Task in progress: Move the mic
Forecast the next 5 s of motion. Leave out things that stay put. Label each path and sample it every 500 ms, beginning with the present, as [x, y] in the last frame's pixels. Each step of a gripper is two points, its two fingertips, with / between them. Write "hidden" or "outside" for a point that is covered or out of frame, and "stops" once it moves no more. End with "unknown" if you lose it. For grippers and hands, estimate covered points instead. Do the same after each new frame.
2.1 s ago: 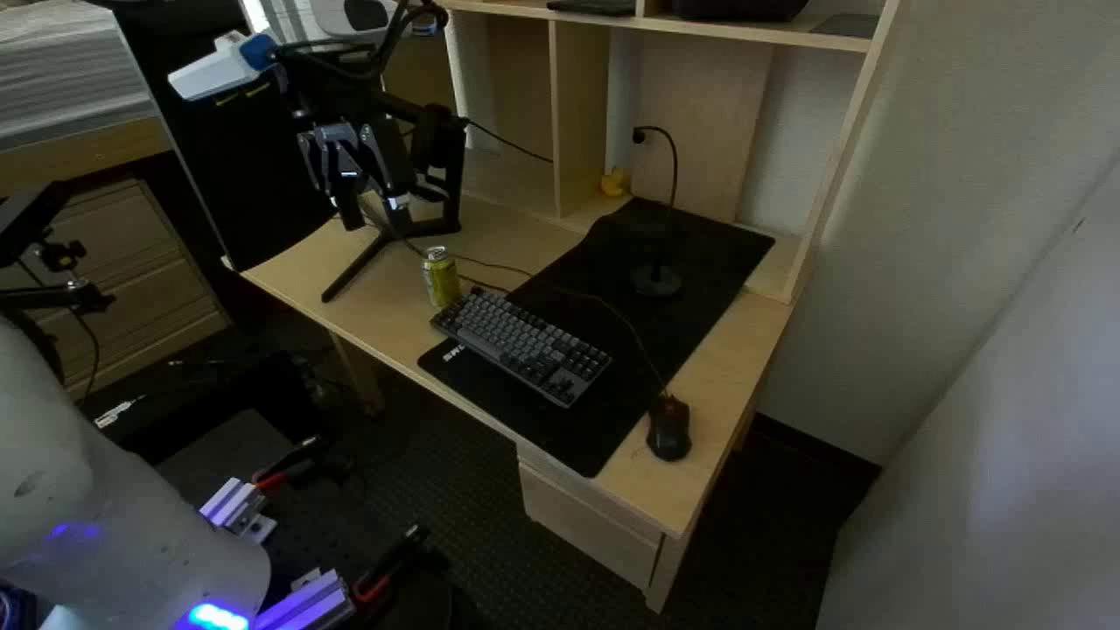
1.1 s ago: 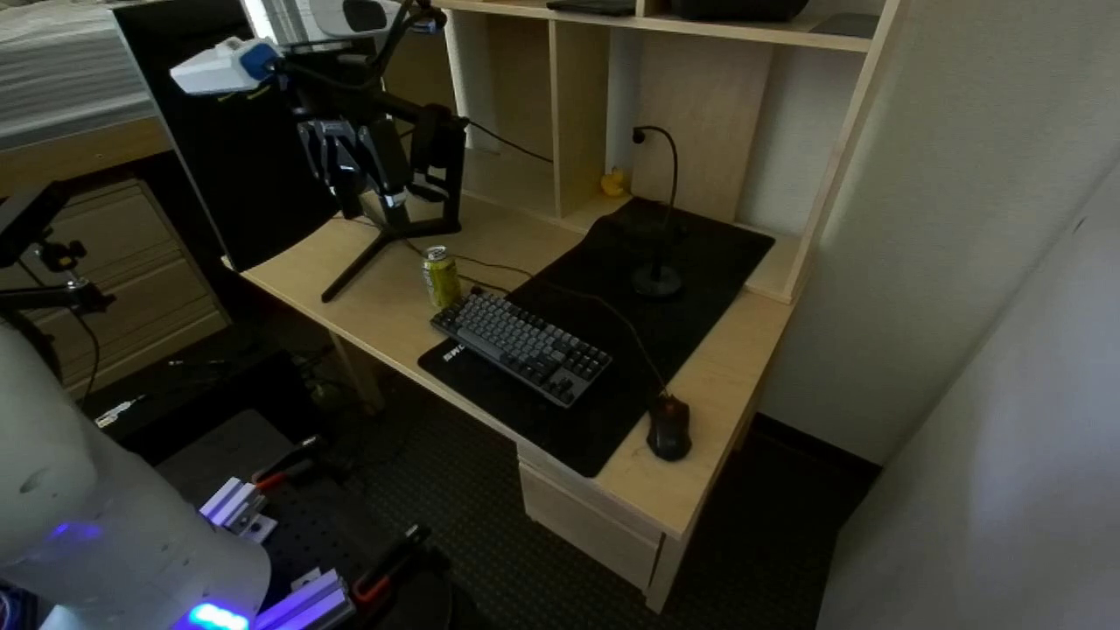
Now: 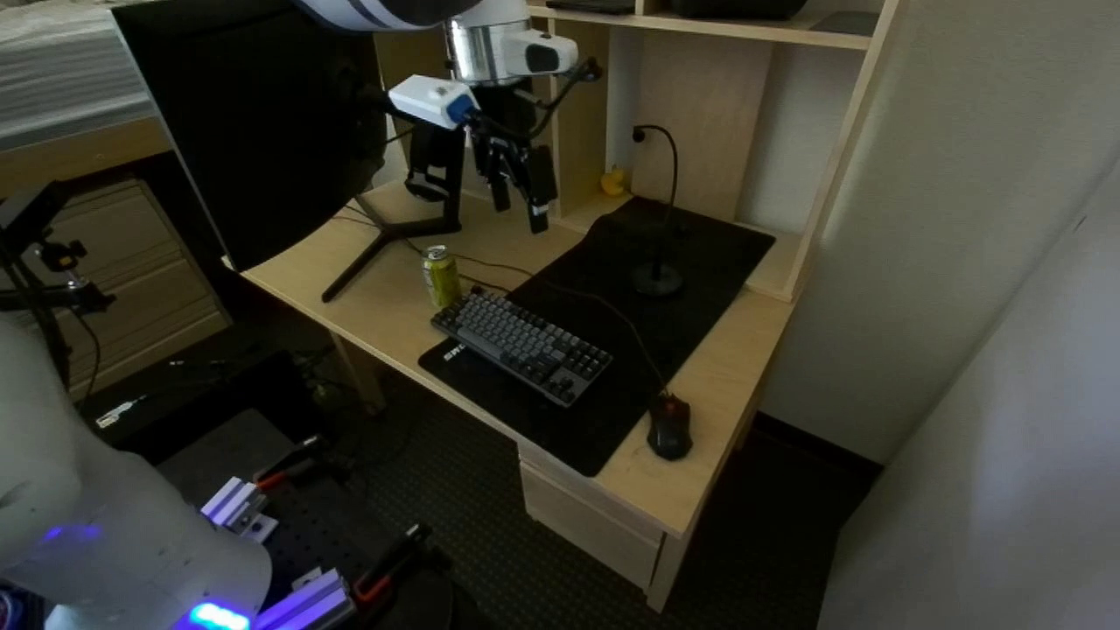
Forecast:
gripper: [540, 230]/[504, 211] [555, 224]/[519, 205] [601, 209]/[567, 197] [626, 220]/[595, 207] [647, 245]/[617, 232] [656, 246]/[628, 232] [655, 258]/[628, 244] [676, 250]/[651, 237] [676, 253]/[653, 238] [675, 245]/[664, 236] [677, 244]/[676, 244]

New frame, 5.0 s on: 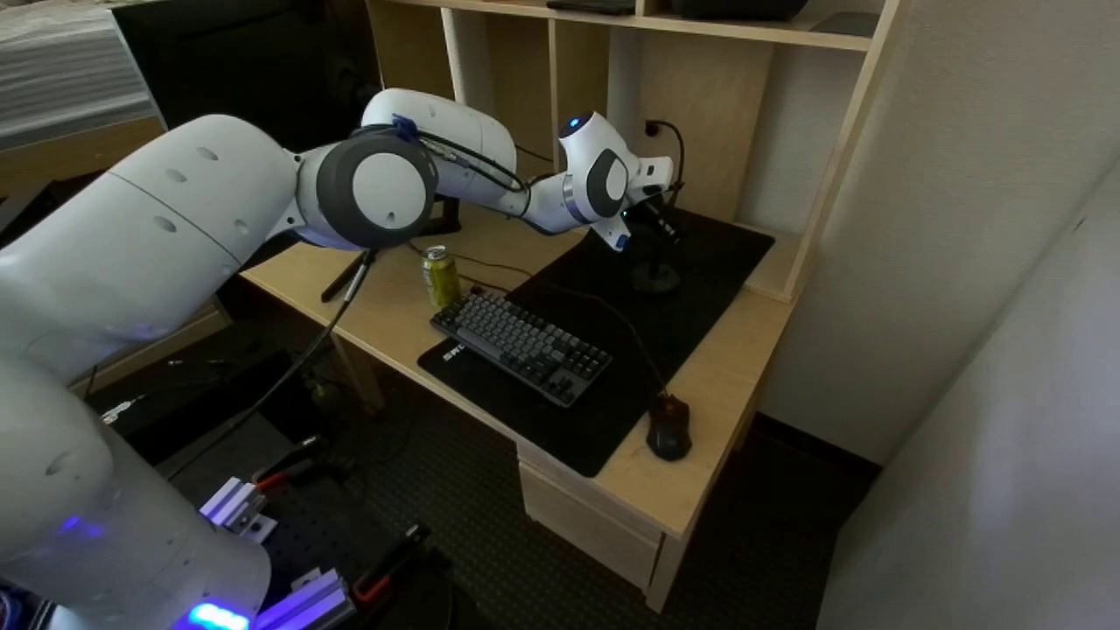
black gooseneck microphone: [663, 227] [659, 224] [630, 205] [576, 208] [522, 208] [483, 182] [475, 178] [479, 204] [479, 207] [508, 179] [514, 203]
gripper: [677, 244]/[676, 244] [672, 242]/[671, 241] [644, 217]/[643, 217] [593, 213]/[591, 212] [529, 211]/[527, 211] [473, 174]/[471, 173] [480, 167]/[478, 166] [481, 177]/[478, 176] [484, 154]/[482, 154] [516, 126]/[514, 125] [538, 152]/[536, 151]

